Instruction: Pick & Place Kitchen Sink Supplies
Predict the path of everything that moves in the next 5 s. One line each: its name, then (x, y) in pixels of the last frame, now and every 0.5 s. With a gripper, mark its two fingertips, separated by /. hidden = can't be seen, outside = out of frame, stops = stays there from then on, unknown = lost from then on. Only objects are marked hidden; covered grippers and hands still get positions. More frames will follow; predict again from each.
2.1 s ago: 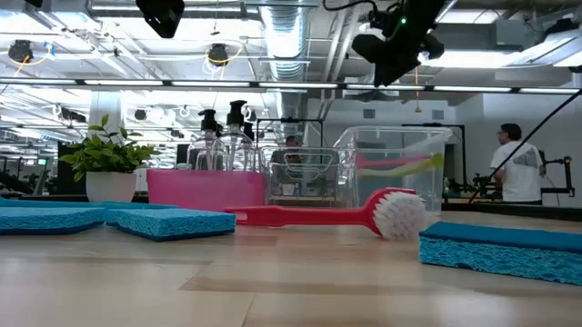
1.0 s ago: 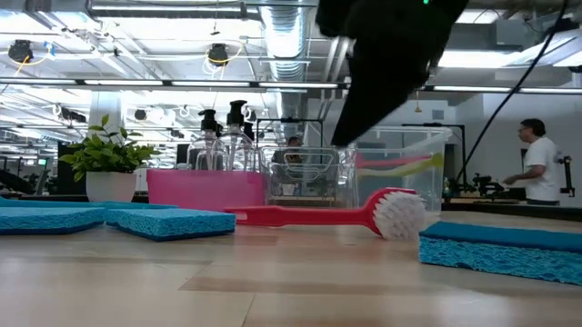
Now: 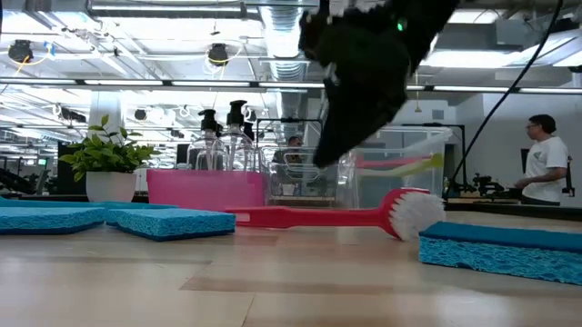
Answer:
red dish brush: (343, 216) (343, 216) (342, 211) (339, 168) (367, 62) (382, 59) (390, 146) (396, 193) stops
left gripper: outside outside outside (170, 12)/(154, 2) (174, 29)/(159, 10) (176, 36)/(161, 12) (176, 35)/(161, 12) (176, 35)/(161, 12) (172, 34)/(153, 5) (159, 64)/(145, 40) (131, 168)/(123, 154)
right gripper: (320, 167)/(315, 163) (326, 177)/(320, 169) (344, 234)/(342, 225) (348, 187)/(346, 180) (368, 76)/(372, 72) (377, 71)/(383, 68) (379, 111)/(386, 109) (381, 104)/(388, 103) (382, 50)/(390, 48) (388, 24)/(382, 18) (404, 57)/(398, 53)

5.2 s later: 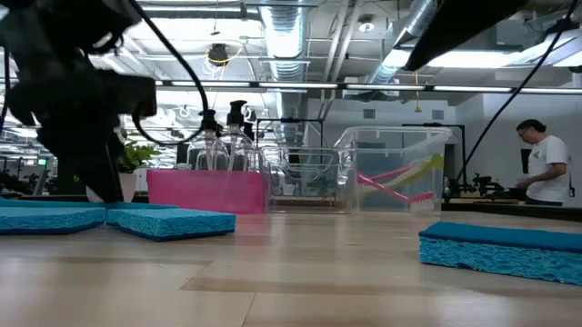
blue dish brush: (62, 205) (61, 205) (64, 188) (101, 108) (181, 33) (198, 33) (214, 33) (224, 35) (227, 39) (233, 43) (244, 51)
left gripper: (120, 210)/(115, 200) (114, 215)/(112, 208) (119, 193)/(116, 187) (169, 97)/(160, 91) (206, 7)/(197, 5) (219, 5)/(210, 4) (231, 3)/(222, 2) (237, 2)/(228, 0) (239, 2)/(230, 0) (240, 1)/(231, 0) outside
right gripper: (410, 71)/(404, 67) (409, 71)/(403, 66) (404, 63)/(398, 58) (390, 52)/(385, 45) outside outside outside outside outside outside outside

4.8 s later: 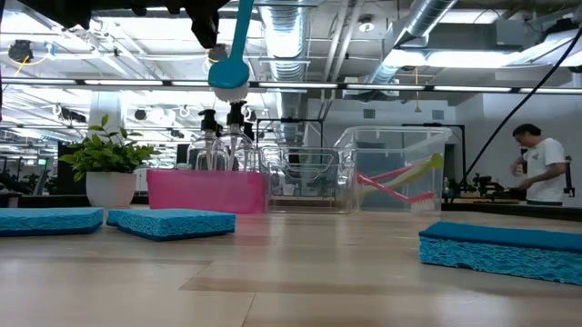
blue dish brush: (236, 49) (258, 53) (279, 57) (328, 39) (373, 45) (382, 85) (381, 126) (384, 163) (388, 170) stops
left gripper: outside outside (251, 1)/(240, 0) (251, 1)/(240, 0) (251, 1)/(240, 0) (251, 1)/(240, 0) (251, 1)/(240, 0) (251, 1)/(240, 0) (261, 3)/(250, 0) (256, 29)/(249, 8) (250, 51)/(244, 30)
right gripper: outside outside outside outside (379, 8)/(385, 5) (371, 47)/(376, 44) (363, 87)/(368, 84) (367, 94)/(374, 92) (373, 68)/(379, 64) (393, 40)/(397, 36) (424, 44)/(424, 37)

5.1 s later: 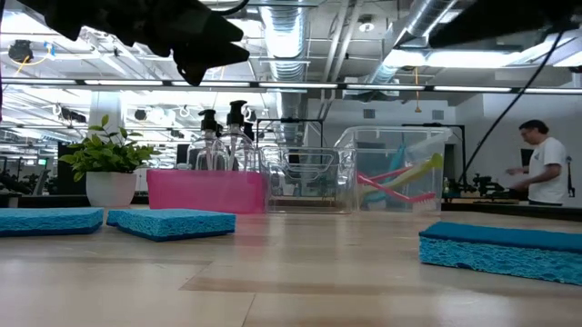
left gripper: (249, 55)/(243, 35) (233, 61)/(220, 35) (234, 60)/(222, 35) (236, 59)/(223, 34) (237, 57)/(224, 32) (237, 56)/(225, 31) (238, 55)/(225, 30) (238, 55)/(225, 29) (239, 53)/(226, 28) stops
right gripper: (431, 46)/(429, 39) (456, 42)/(452, 35) outside outside outside outside outside outside outside outside (578, 234)/(571, 223)

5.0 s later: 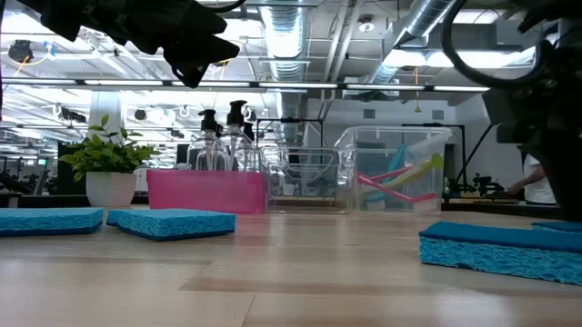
blue sponge: (573, 233) (575, 231) (571, 213) (518, 162) (415, 102) (307, 67) (315, 87) (313, 97) (302, 101) (288, 119) (293, 141)
right gripper: (578, 234)/(571, 223) (579, 231)/(571, 220) (574, 206)/(565, 197) (531, 151)/(519, 145) (432, 97)/(426, 90) (326, 70)/(330, 65) (331, 86)/(335, 82) (327, 93)/(330, 90) (314, 96)/(317, 92) (299, 110)/(304, 107) (301, 133)/(306, 129)

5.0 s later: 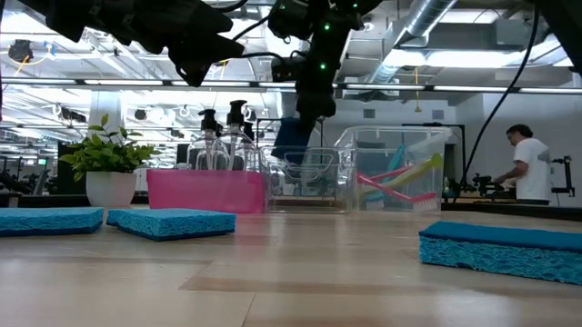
blue sponge: (293, 141) (299, 160) (308, 203) stops
right gripper: (301, 133)/(306, 129) (306, 136)/(311, 130) (311, 129)/(316, 124) (313, 124)/(318, 119) (340, 89)/(346, 81) (376, 33)/(380, 27) outside (547, 59)/(580, 38) (535, 99)/(580, 79) (521, 170)/(580, 152) (520, 231)/(580, 216)

